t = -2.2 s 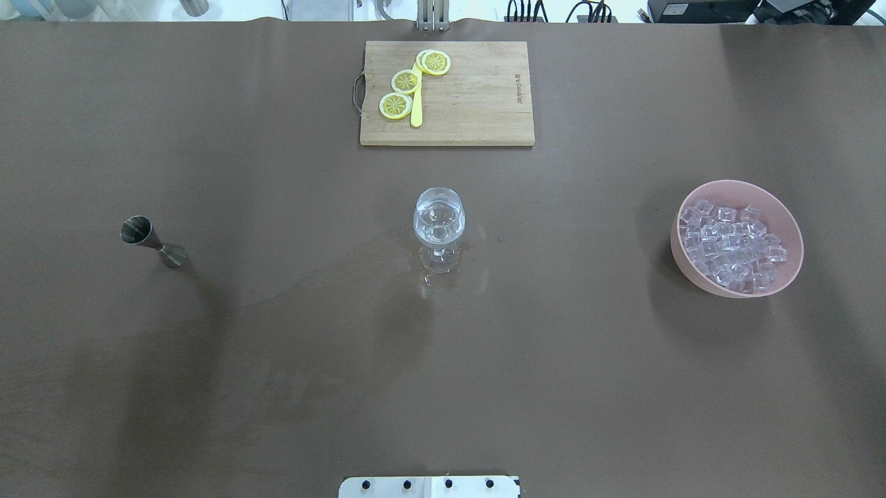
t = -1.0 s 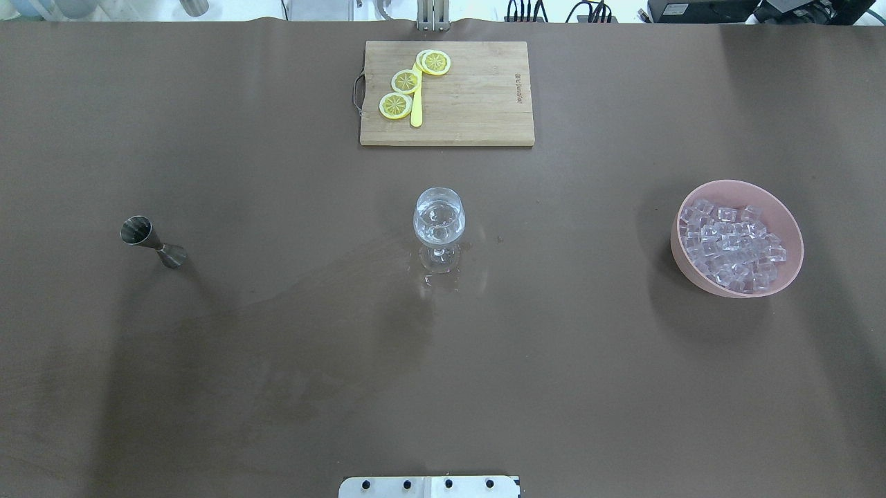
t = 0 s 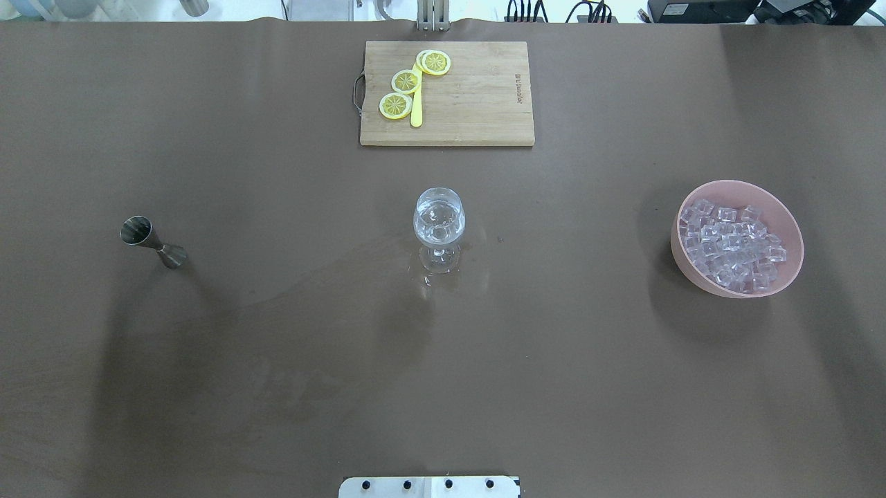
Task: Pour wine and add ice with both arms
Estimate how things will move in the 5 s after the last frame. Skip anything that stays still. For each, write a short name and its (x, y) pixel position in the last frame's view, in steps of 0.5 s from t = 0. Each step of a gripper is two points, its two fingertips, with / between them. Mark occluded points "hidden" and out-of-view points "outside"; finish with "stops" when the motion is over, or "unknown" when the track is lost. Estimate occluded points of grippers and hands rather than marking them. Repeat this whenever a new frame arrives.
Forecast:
steel jigger: (154, 242) (154, 242) (154, 242) (154, 242) (154, 242) (154, 242) (149, 241) (151, 238) (190, 202) (268, 147) (333, 136)
robot's left gripper: outside outside/(4, 228) (46, 215)/(81, 244) (73, 228)/(107, 259) (107, 234)/(140, 265) (144, 227)/(176, 257) (158, 229)/(181, 250) (174, 246)/(180, 254) (201, 205)/(207, 213) (294, 146)/(301, 156) (334, 114)/(341, 126)
robot's right gripper: outside outside outside (843, 162)/outside (813, 157)/(858, 150) (809, 158)/(855, 151) (806, 159)/(852, 152) (805, 157)/(851, 150) (805, 152)/(852, 145) (819, 145)/(869, 141) (842, 137)/outside

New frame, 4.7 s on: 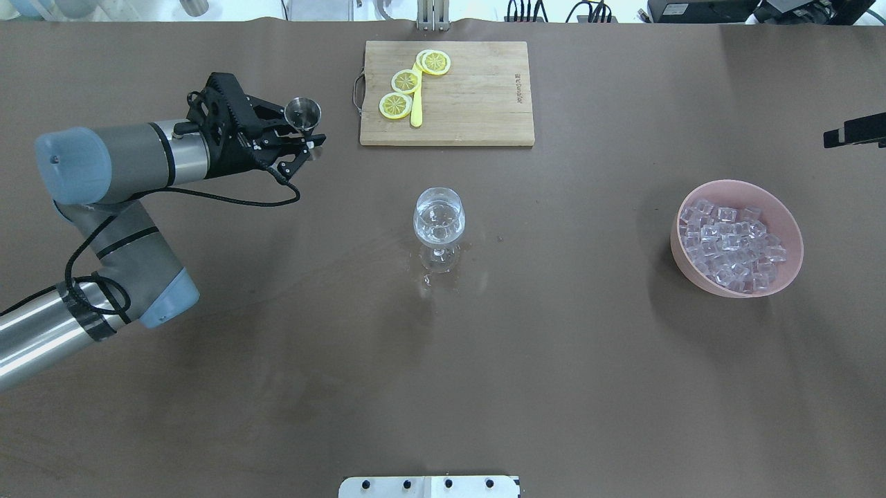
steel jigger: (305, 126) (354, 143) (402, 158) (406, 146) (411, 134) (412, 128) (411, 130) (411, 130) (378, 123) (312, 112) (246, 101)
robot's left gripper: (317, 130)/(323, 141) (358, 125)/(364, 138) (406, 152)/(411, 166) (417, 139)/(419, 153) (418, 121)/(417, 135) (413, 110)/(410, 122) (416, 115)/(412, 127) (419, 117)/(413, 127) (413, 101)/(408, 112) (324, 60)/(324, 74) (238, 75)/(247, 88)
robot's right gripper: (828, 141)/(880, 140) (848, 135)/outside (850, 133)/outside (850, 133)/outside (850, 131)/outside (850, 131)/outside (853, 130)/outside (855, 126)/outside (856, 125)/outside (855, 121)/outside (849, 112)/outside

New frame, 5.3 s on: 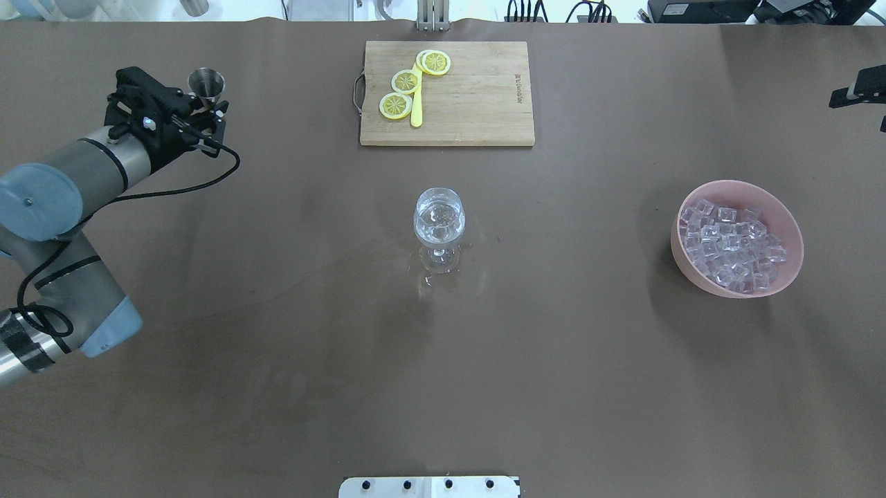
steel jigger: (210, 95) (131, 88) (86, 120) (73, 135) (77, 142) (95, 143) (124, 136) stops
robot's left gripper: (215, 97)/(226, 105) (139, 90)/(150, 94) (97, 124)/(108, 127) (84, 138)/(94, 140) (81, 139)/(91, 142) (82, 143)/(97, 147) (55, 150)/(97, 161) (42, 165)/(84, 177) outside/(35, 148) outside outside
robot's right gripper: (835, 101)/(883, 124) (796, 97)/(843, 116) (770, 105)/(817, 122) (751, 108)/(798, 123) (744, 109)/(791, 123) (743, 109)/(790, 123) (742, 108)/(789, 122) (741, 113)/(789, 127) (741, 136)/(792, 144) (754, 191)/(806, 190) (752, 219)/(803, 216)

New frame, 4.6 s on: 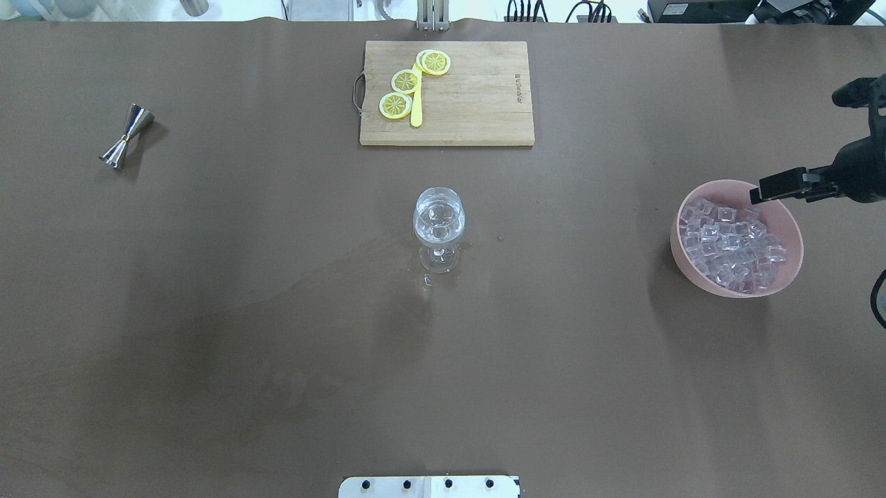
clear ice cube: (728, 245) (728, 245) (728, 245) (728, 245) (728, 245) (704, 237) (617, 210) (533, 185) (489, 202) (446, 219) (439, 221)
robot's right gripper: (755, 197)/(806, 196) (748, 224)/(799, 220) (720, 239)/(769, 234) (716, 237)/(757, 233) (720, 240)/(751, 237) (727, 238)/(740, 237) (673, 190)/(687, 189) (520, 177)/(536, 180) (451, 182)/(467, 185) (434, 180)/(463, 186) (469, 171)/(532, 183)

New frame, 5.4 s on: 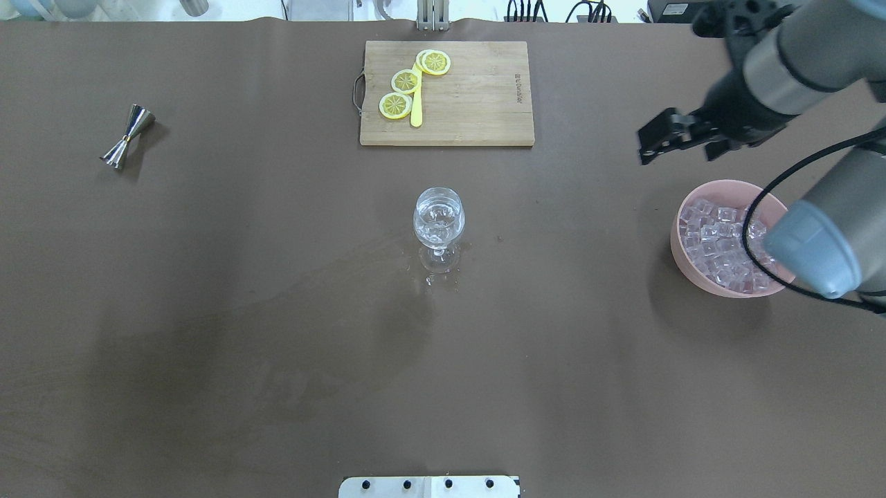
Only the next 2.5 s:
robot's right gripper: (637, 159)/(698, 156) (834, 145)/outside outside outside outside outside

